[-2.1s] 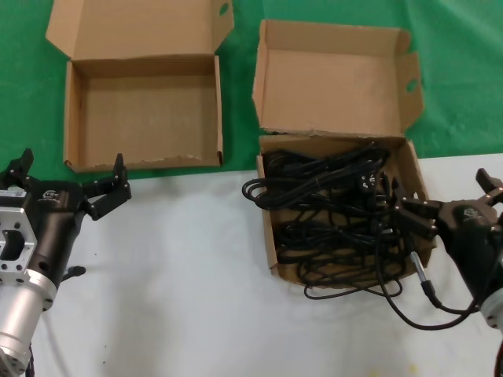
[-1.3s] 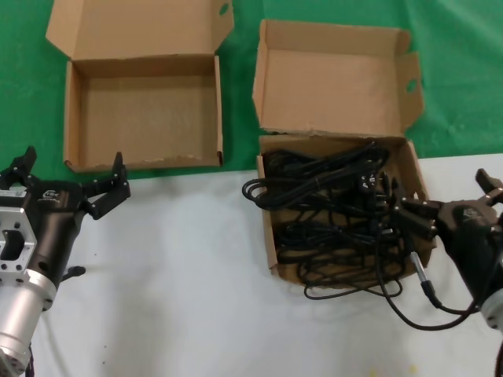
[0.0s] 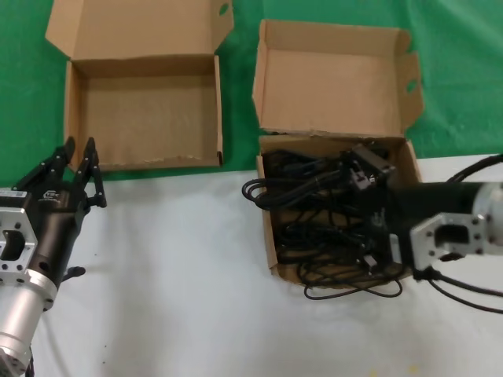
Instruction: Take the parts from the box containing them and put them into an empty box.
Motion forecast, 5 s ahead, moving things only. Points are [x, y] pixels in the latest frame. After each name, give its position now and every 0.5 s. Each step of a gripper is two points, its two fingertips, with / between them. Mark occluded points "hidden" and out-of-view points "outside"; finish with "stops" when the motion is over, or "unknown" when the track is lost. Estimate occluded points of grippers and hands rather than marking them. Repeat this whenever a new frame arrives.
bundled black power cord: [316, 180] [316, 180] [316, 180] [313, 176] [272, 114] [196, 77] [149, 102] [134, 123] stops
robot's left gripper: [70, 140]/[91, 141] [77, 139]/[85, 140] [78, 139]/[84, 140] [78, 139]/[84, 139] [78, 139]/[84, 140] [78, 139]/[84, 139] [78, 139]/[84, 139] [78, 139]/[84, 140] [76, 139]/[84, 140] [68, 141]/[88, 142] [50, 146]/[100, 148]
robot's right gripper: [336, 254]/[319, 173] [310, 233]/[291, 167] [292, 211]/[281, 172] [288, 197]/[284, 182] [249, 126]/[247, 116] [167, 69]/[163, 59] [157, 67]/[147, 45] [218, 61]/[209, 15] [248, 99]/[244, 20] [249, 114]/[272, 25] [266, 123]/[315, 44]

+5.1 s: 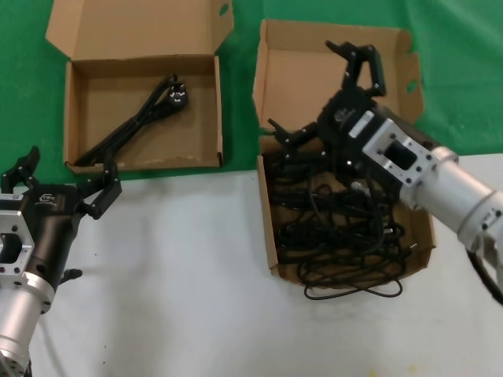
robot's left gripper: [45, 147]/[103, 150] [29, 154]/[111, 156] [23, 157]/[112, 160] stops
robot's right gripper: [271, 125]/[325, 50] [307, 138]/[378, 85] [355, 161]/[435, 133] [385, 178]/[466, 164] stops

